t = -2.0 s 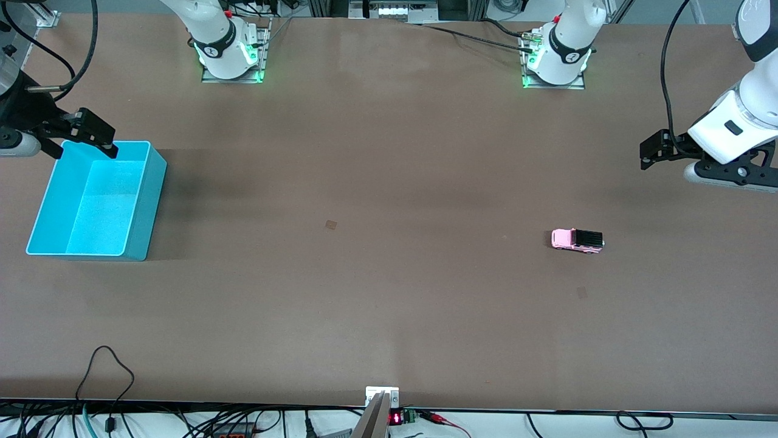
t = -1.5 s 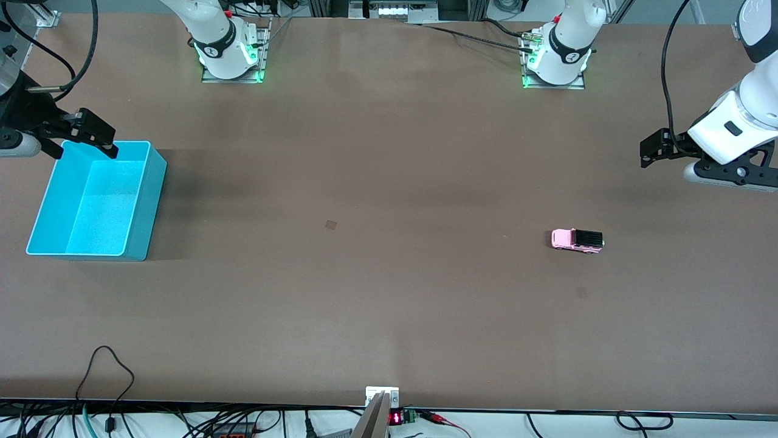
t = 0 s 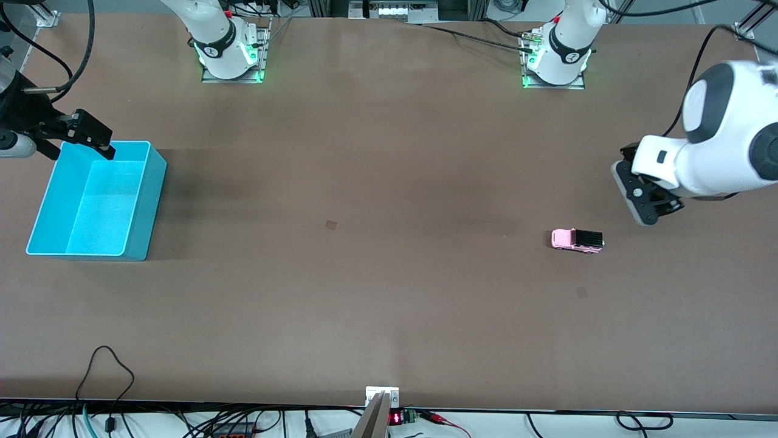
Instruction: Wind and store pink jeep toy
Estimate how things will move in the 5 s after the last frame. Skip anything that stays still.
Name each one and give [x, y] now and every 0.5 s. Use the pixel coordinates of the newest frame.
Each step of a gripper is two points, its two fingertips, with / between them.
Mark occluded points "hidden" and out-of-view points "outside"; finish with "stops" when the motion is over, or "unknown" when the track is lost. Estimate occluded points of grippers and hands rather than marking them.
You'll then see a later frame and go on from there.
pink toy jeep: [577, 241] [577, 241] [577, 241] [577, 241] [585, 241] [608, 240] [631, 240] [645, 240] [649, 241] [635, 239] [603, 237]
robot's left gripper: [622, 164]/[642, 199] [599, 196]/[609, 230] [583, 219]/[587, 250] [583, 226]/[586, 251] [581, 232]/[583, 248] [588, 232]/[591, 248] [632, 231]/[635, 247] [654, 232]/[657, 248] [655, 229]/[658, 250] [660, 225]/[664, 258] [654, 207]/[662, 243]

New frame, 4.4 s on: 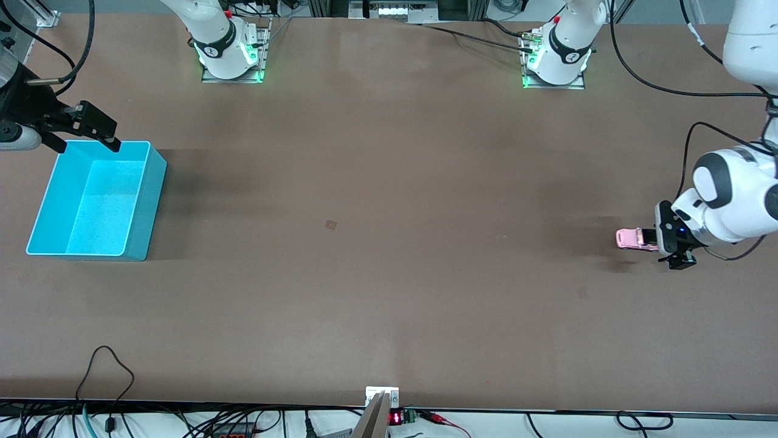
pink toy jeep: [642, 240] [613, 238] [560, 233] [504, 228] [447, 222] [391, 217] [344, 212] [318, 208] [292, 205] stops
robot's left gripper: [658, 227]/[662, 259] [658, 212]/[664, 247] [636, 199]/[655, 233] [625, 197]/[662, 219] [632, 194]/[678, 193] [635, 173]/[682, 170] [613, 168]/[660, 168] [615, 162]/[664, 162] stops
robot's right gripper: [68, 148]/[117, 147] [73, 150]/[122, 148] [74, 150]/[123, 148] [74, 150]/[123, 148] [75, 150]/[124, 148] [77, 151]/[125, 149] [78, 151]/[126, 149] [86, 149]/[133, 147] [155, 149]/[196, 133] [214, 188]/[240, 159] [265, 200]/[282, 172]

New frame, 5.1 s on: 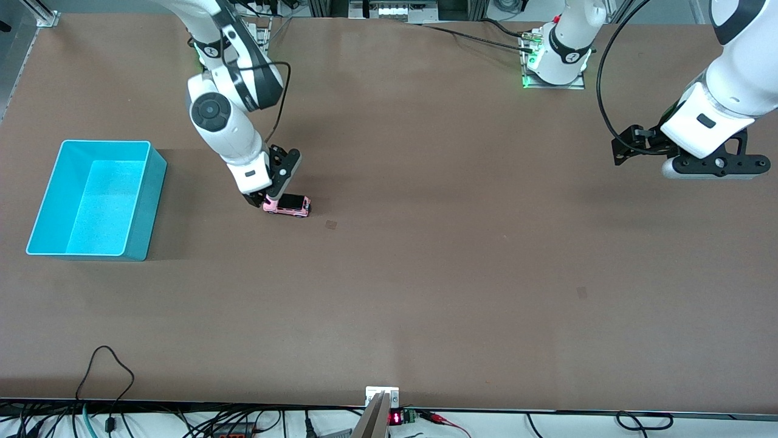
pink toy jeep: [287, 204] [287, 204] [284, 203] [263, 199] [202, 191] [142, 184] [107, 180] [112, 182] stops
robot's right gripper: [268, 202]/[284, 174] [276, 216]/[290, 188] [282, 215]/[291, 197] [264, 205]/[273, 190] [214, 189]/[230, 178] [121, 183]/[140, 177] [93, 186]/[111, 185] [104, 184]/[120, 184] [102, 185]/[125, 184] [82, 192]/[117, 187] [67, 192]/[109, 185]

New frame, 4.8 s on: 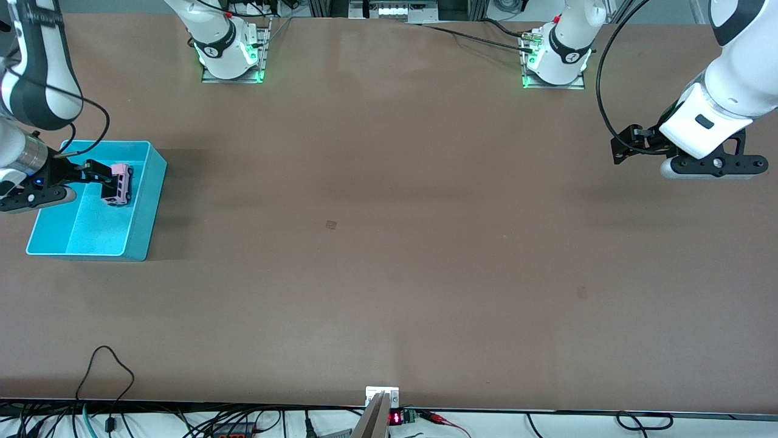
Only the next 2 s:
robot's right gripper: [74, 192]/[112, 184] [69, 186]/[111, 179] [78, 159]/[123, 157] [71, 148]/[121, 145] [68, 153]/[119, 149]

